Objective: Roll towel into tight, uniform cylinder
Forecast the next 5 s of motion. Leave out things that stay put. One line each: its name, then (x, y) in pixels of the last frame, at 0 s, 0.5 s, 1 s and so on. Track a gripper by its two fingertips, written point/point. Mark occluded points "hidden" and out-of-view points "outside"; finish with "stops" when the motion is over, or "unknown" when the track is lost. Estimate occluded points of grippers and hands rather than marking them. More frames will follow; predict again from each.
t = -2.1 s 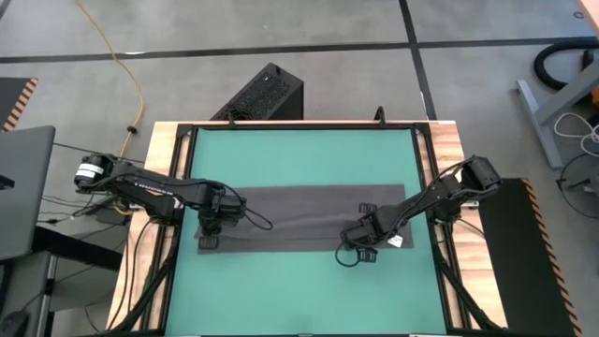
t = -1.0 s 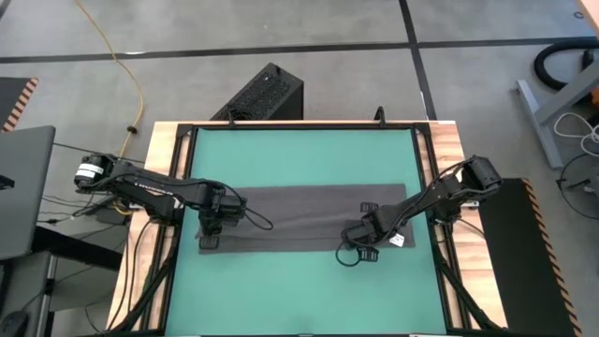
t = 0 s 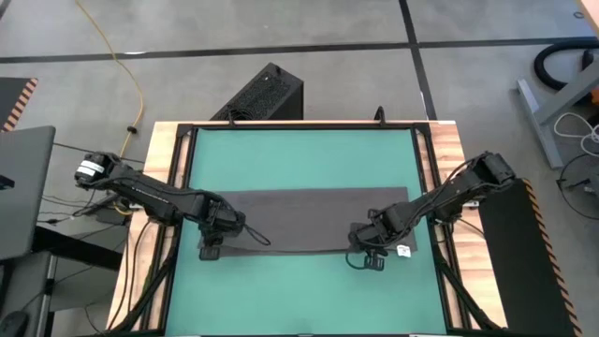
robot's left gripper: (220, 243)/(220, 243) (218, 245)/(218, 245) (217, 242)/(216, 248) (230, 238)/(229, 245) (244, 245)/(243, 252) (236, 251)/(234, 257) (236, 240)/(234, 246) (246, 214)/(246, 221) (238, 218)/(238, 224) (239, 241)/(238, 247) (248, 235)/(246, 242)
robot's right gripper: (368, 247)/(368, 246) (370, 250)/(370, 250) (371, 253)/(371, 252) (372, 255)/(372, 253) (377, 260)/(377, 254) (363, 247)/(364, 241) (363, 242)/(364, 236) (373, 215)/(375, 209) (380, 205)/(383, 200) (349, 157)/(351, 151) (374, 198)/(377, 193)

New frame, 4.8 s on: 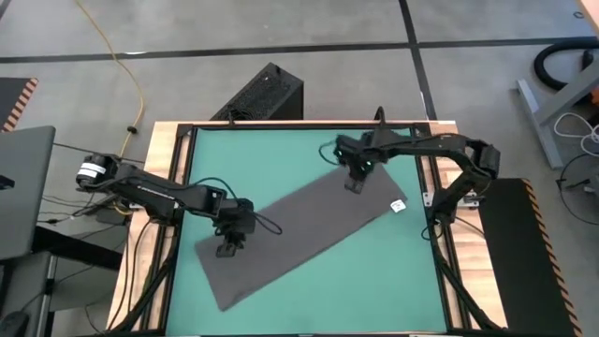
robot's left gripper: (246, 242)/(244, 248) (245, 238)/(243, 244) (246, 252)/(245, 257) (249, 251)/(247, 257) (246, 256)/(245, 262) (248, 255)/(246, 262) (247, 255)/(244, 262) (252, 257)/(249, 264) (249, 257)/(246, 263) stops
robot's right gripper: (356, 177)/(359, 171) (381, 200)/(384, 195) (362, 169)/(364, 163) (334, 196)/(336, 190) (313, 224)/(314, 218) (287, 262)/(287, 255) (290, 278)/(290, 271) (274, 285)/(275, 277) (264, 309)/(264, 301) (267, 310)/(267, 302) (277, 301)/(277, 294)

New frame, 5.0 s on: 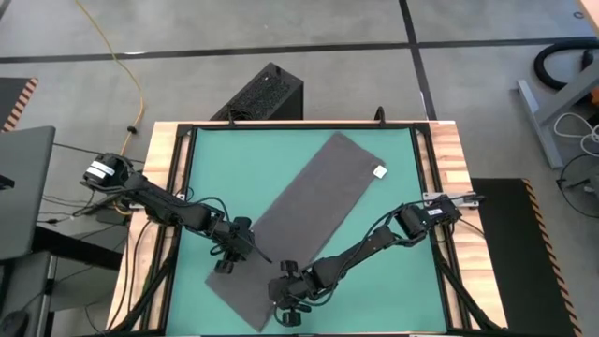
gray folded towel: (295, 228) (295, 228) (295, 228) (295, 228) (292, 230) (292, 230) (283, 238) (287, 228) (285, 227) (299, 231) (296, 223)
robot's left gripper: (249, 253)/(246, 259) (248, 254)/(246, 260) (248, 255)/(245, 261) (248, 255)/(245, 261) (245, 260)/(243, 266) (241, 270)/(238, 277) (228, 290)/(224, 297) (237, 295)/(233, 301) (247, 285)/(244, 292) (249, 259)/(249, 261) (232, 210)/(232, 210)
robot's right gripper: (277, 301)/(277, 293) (277, 304)/(277, 296) (280, 298)/(281, 290) (281, 293)/(281, 285) (286, 294)/(287, 286) (323, 208)/(325, 205) (346, 176)/(347, 176) (346, 163)/(346, 163) (346, 167)/(347, 167) (367, 223)/(367, 223) (360, 275)/(360, 275)

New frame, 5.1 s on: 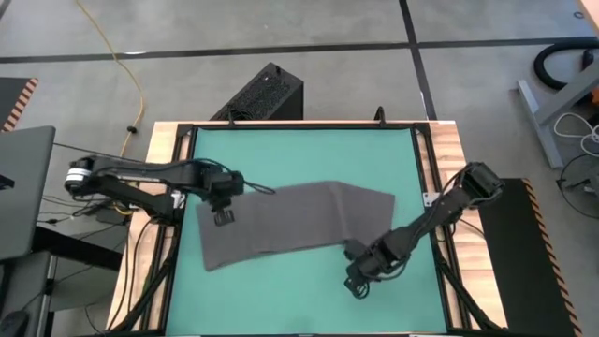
gray folded towel: (295, 221) (295, 221) (296, 224) (286, 223) (291, 224) (283, 212) (270, 204) stops
robot's left gripper: (230, 201)/(230, 201) (244, 230)/(244, 230) (231, 205)/(231, 205) (239, 182)/(239, 182) (248, 205)/(248, 206) (244, 187)/(244, 187) (227, 176)/(227, 176) (243, 175)/(243, 175) (301, 244)/(301, 246) (326, 276)/(327, 291) (332, 275)/(334, 289)
robot's right gripper: (357, 275)/(357, 275) (354, 215)/(355, 215) (352, 244)/(352, 243) (342, 262)/(342, 262) (348, 250)/(348, 250) (357, 258)/(357, 257) (348, 261)/(347, 261) (352, 250)/(352, 250) (357, 242)/(356, 240) (364, 239)/(357, 229) (366, 237)/(356, 230)

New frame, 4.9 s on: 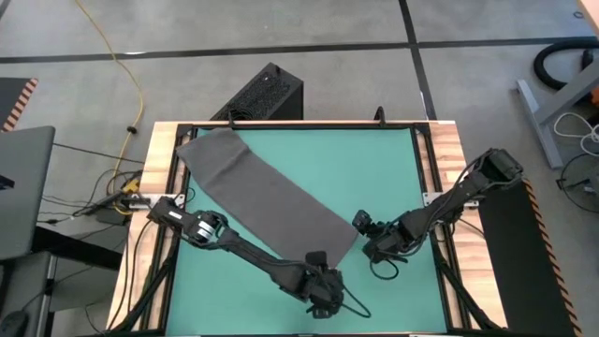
gray folded towel: (268, 203) (268, 203) (269, 204) (270, 205) (284, 211) (284, 214) stops
robot's left gripper: (331, 276)/(332, 290) (323, 279)/(325, 293) (323, 282)/(324, 294) (321, 286)/(321, 286) (321, 290)/(321, 290) (324, 314)/(324, 314) (317, 314)/(317, 314) (309, 315)/(309, 315) (299, 294)/(299, 298) (312, 279)/(313, 283) (321, 275)/(324, 287)
robot's right gripper: (367, 236)/(357, 228) (362, 232)/(351, 229) (357, 234)/(350, 232) (365, 233)/(364, 232) (378, 263)/(377, 262) (373, 274)/(372, 273) (369, 275)/(369, 275) (361, 267)/(360, 267) stops

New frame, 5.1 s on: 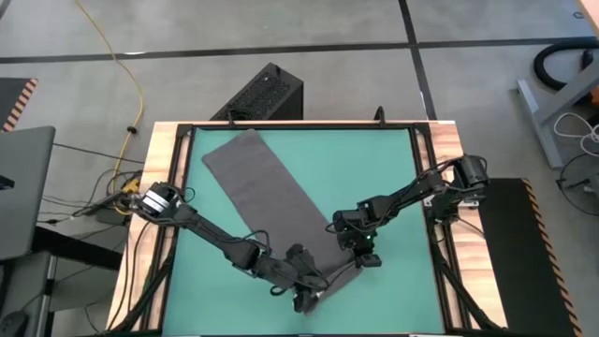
robot's left gripper: (322, 275)/(325, 288) (327, 282)/(330, 295) (324, 273)/(327, 286) (324, 285)/(327, 298) (326, 285)/(329, 297) (328, 287)/(332, 299) (327, 293)/(331, 305) (325, 301)/(328, 307) (326, 303)/(326, 303) stops
robot's right gripper: (357, 265)/(356, 264) (356, 265)/(356, 264) (357, 265)/(356, 264) (357, 265)/(357, 264) (357, 265)/(357, 264) (357, 265)/(357, 264) (357, 265)/(357, 265) (357, 267)/(357, 267) (349, 263)/(348, 260) (356, 260)/(353, 252) (365, 268)/(359, 259)

